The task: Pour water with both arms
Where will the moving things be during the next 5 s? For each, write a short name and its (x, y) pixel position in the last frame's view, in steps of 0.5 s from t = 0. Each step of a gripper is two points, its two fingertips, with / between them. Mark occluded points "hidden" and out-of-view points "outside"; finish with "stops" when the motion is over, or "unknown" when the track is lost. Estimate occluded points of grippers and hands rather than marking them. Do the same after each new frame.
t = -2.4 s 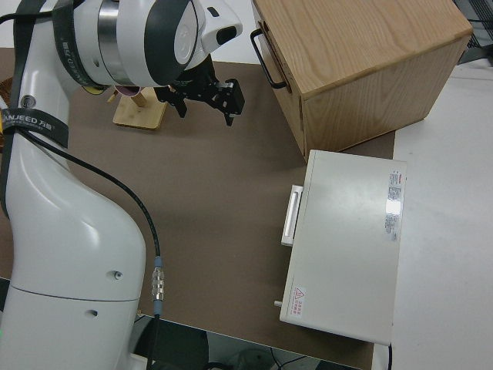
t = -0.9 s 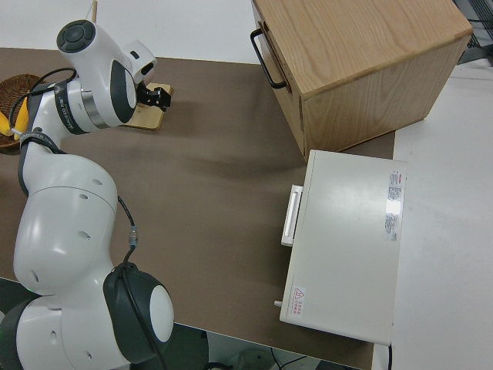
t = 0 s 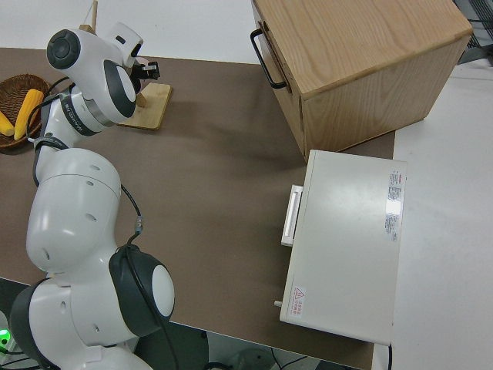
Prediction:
pink mug: (133, 82) (137, 77) (142, 73) (150, 69) (175, 75) (178, 117) (156, 145) (114, 159) (71, 173) (60, 177) (60, 177)
right gripper: (132, 77)/(156, 78) (139, 75)/(156, 76) (145, 72)/(156, 73) (155, 70)/(161, 72) (180, 75)/(186, 77) (183, 117)/(189, 118) (161, 146)/(167, 147) (117, 164)/(122, 163) (73, 182)/(77, 180) (60, 183)/(65, 179) (63, 175)/(72, 171)

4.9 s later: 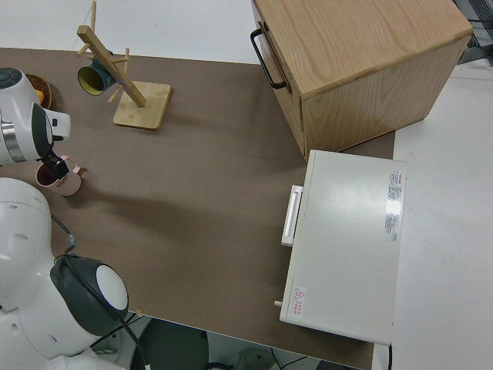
right gripper: (59, 178)/(65, 173) (93, 157)/(113, 156) (127, 136)/(160, 140) (157, 123)/(200, 130) (179, 127)/(225, 131) (201, 132)/(250, 132) stops
left gripper: outside outside outside outside outside (15, 190)/(15, 176) (19, 188)/(21, 173) (22, 189)/(24, 173) stops

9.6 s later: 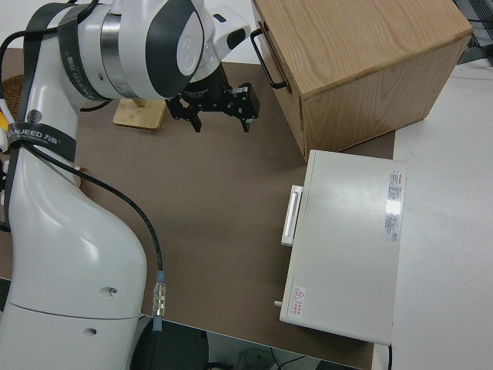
white cup: (15, 180) (17, 176) (16, 178) (11, 180) (5, 181) hidden hidden hidden hidden hidden hidden

